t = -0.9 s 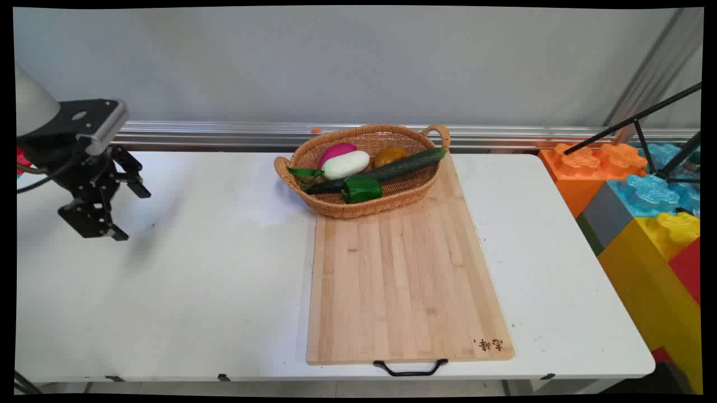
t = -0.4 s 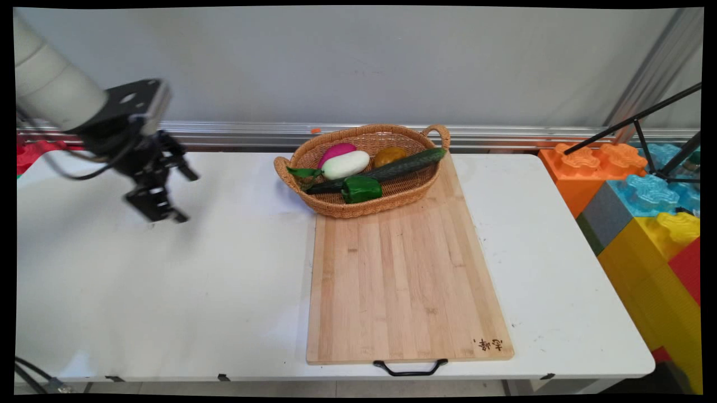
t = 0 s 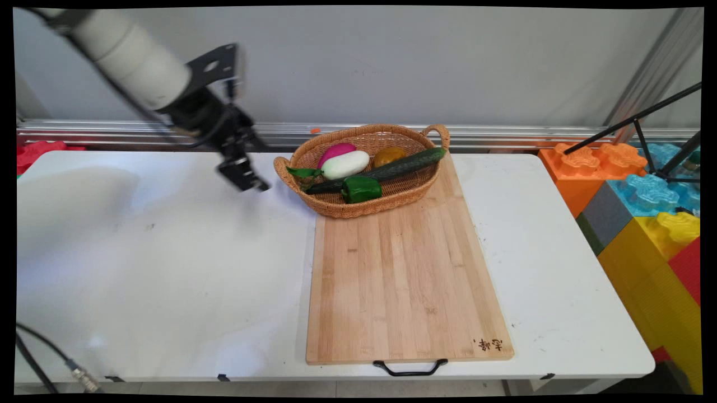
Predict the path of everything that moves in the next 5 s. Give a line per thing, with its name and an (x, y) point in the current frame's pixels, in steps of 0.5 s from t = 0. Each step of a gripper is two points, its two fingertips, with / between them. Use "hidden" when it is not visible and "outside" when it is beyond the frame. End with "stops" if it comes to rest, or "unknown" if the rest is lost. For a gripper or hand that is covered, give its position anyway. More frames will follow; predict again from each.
yellow-brown potato: (390, 158) (390, 158) (390, 158) (390, 158) (390, 158) (390, 158) (388, 158) (387, 158) (392, 150) (403, 145) (413, 166)
black two-finger gripper: (267, 187)/(264, 149) (340, 161)/(330, 127) (384, 148)/(371, 121) (395, 150)/(380, 126) (405, 152)/(389, 131) (407, 155)/(390, 136) (403, 158)/(385, 140) (399, 158)/(387, 146) (403, 149)/(392, 139) (414, 144)/(403, 132) (423, 168)/(413, 153)

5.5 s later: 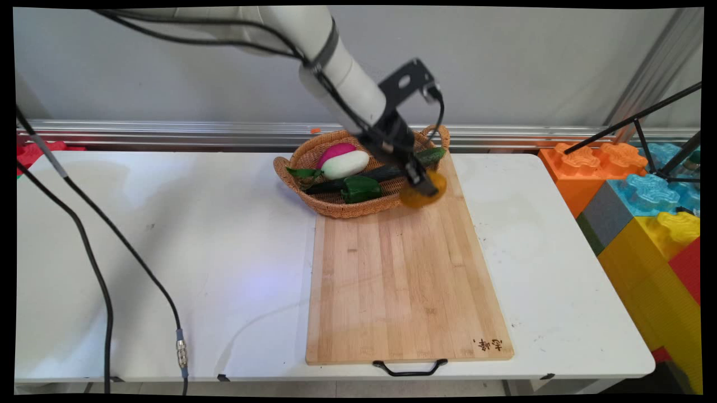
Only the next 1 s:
yellow-brown potato: (423, 189) (422, 221) (421, 241)
black two-finger gripper: (432, 195)/(423, 175) (429, 229)/(421, 208) (427, 250)/(419, 227)

